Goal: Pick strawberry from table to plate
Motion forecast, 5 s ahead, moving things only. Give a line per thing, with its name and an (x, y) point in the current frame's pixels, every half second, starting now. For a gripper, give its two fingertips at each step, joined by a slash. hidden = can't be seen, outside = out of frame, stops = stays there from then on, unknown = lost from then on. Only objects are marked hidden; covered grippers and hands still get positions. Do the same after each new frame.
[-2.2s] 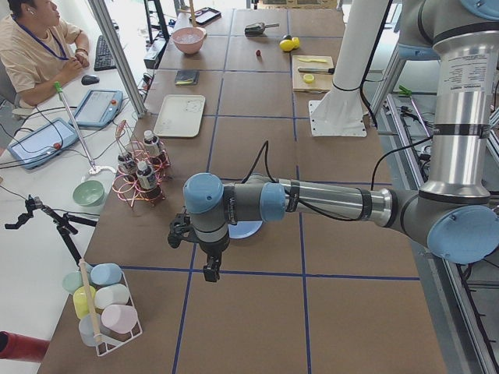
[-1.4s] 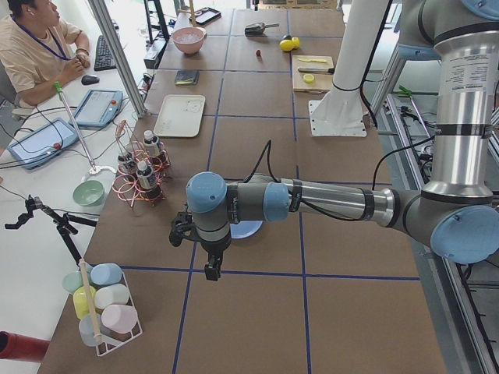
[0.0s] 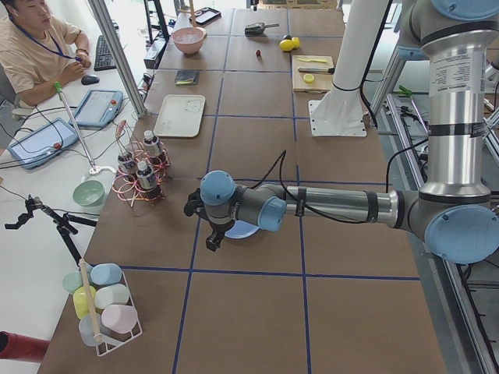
blue plate: (239, 216) (239, 216) (239, 216) (239, 216) (239, 216) (239, 216) (239, 216) (239, 210) (238, 200) (239, 163) (242, 126)
robot's left gripper: (216, 246)/(230, 224) (223, 250)/(234, 228) (228, 248)/(237, 227) (227, 247)/(235, 227) (227, 247)/(235, 227) (228, 245)/(236, 227) (229, 244)/(236, 228) (231, 240)/(234, 232) (228, 220)/(229, 218) (227, 183)/(227, 182) (238, 144)/(238, 143)

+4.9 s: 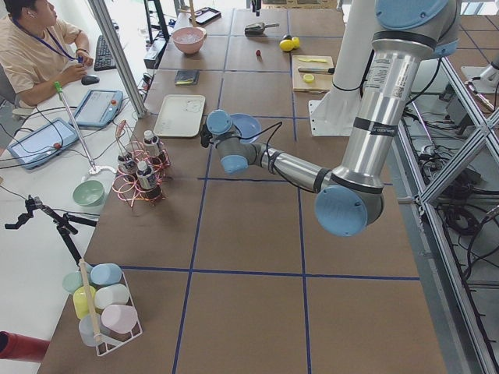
blue plate: (241, 129) (247, 114) (250, 109) (251, 111) stops
robot's left gripper: (235, 150)/(236, 149) (249, 126)/(249, 125) (251, 125)/(251, 124) (252, 127)/(252, 126) (252, 128)/(252, 127) (253, 130)/(253, 124) (246, 128)/(245, 114) (242, 123)/(241, 108) stops
robot's right gripper: (257, 19)/(254, 15) (257, 19)/(253, 15) (257, 19)/(253, 15) (257, 19)/(253, 15) (257, 19)/(253, 15) (257, 19)/(253, 15) (255, 23)/(252, 19) (254, 39)/(254, 34) (257, 52)/(257, 46) (259, 56)/(259, 49) (259, 58)/(258, 52)

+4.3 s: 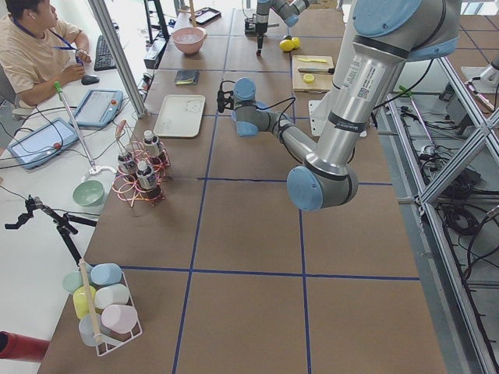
red strawberry: (258, 53) (258, 53) (258, 53) (258, 53) (257, 51) (255, 62) (251, 80) (249, 96) (248, 111) stops
robot's left gripper: (240, 120)/(240, 104) (241, 122)/(241, 106) (241, 122)/(241, 106) (241, 122)/(240, 106) (241, 121)/(241, 105) (240, 126)/(240, 109) (234, 146)/(236, 130) (230, 176)/(236, 159) stops
robot's right gripper: (258, 55)/(258, 49) (259, 57)/(259, 51) (258, 58)/(257, 53) (257, 57)/(257, 55) (256, 54)/(256, 52) (250, 65)/(251, 64) (248, 85)/(249, 83) (247, 107)/(249, 105) (247, 116)/(249, 113) stops

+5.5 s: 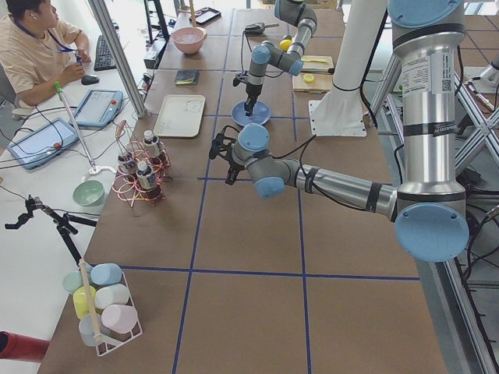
robot's left gripper: (229, 180)/(236, 162) (228, 180)/(236, 162) (229, 179)/(236, 162) (229, 180)/(236, 163) (229, 186)/(237, 168) (218, 208)/(229, 191) (204, 244)/(219, 225) (187, 247)/(201, 221) (210, 264)/(219, 235) (226, 277)/(234, 248) (230, 278)/(238, 250)
robot's right gripper: (247, 117)/(250, 114) (248, 118)/(250, 114) (248, 118)/(252, 112) (247, 114)/(253, 106) (253, 83)/(257, 77) (251, 51)/(252, 44) (251, 26)/(249, 19) (252, 13)/(250, 8) stops

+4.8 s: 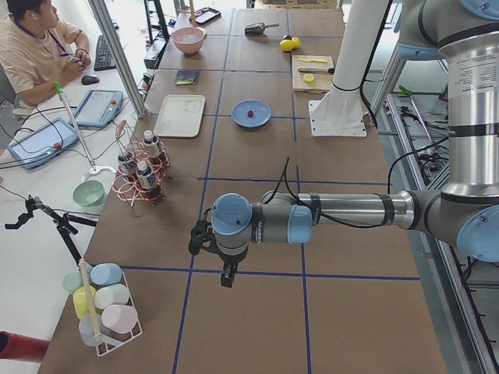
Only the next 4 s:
robot's left gripper: (230, 280)/(238, 251) (226, 274)/(235, 245) (225, 265)/(235, 238) (237, 269)/(245, 242) (240, 266)/(244, 239) (235, 265)/(241, 238) (230, 266)/(237, 239) (227, 269)/(236, 243) (228, 270)/(237, 243)

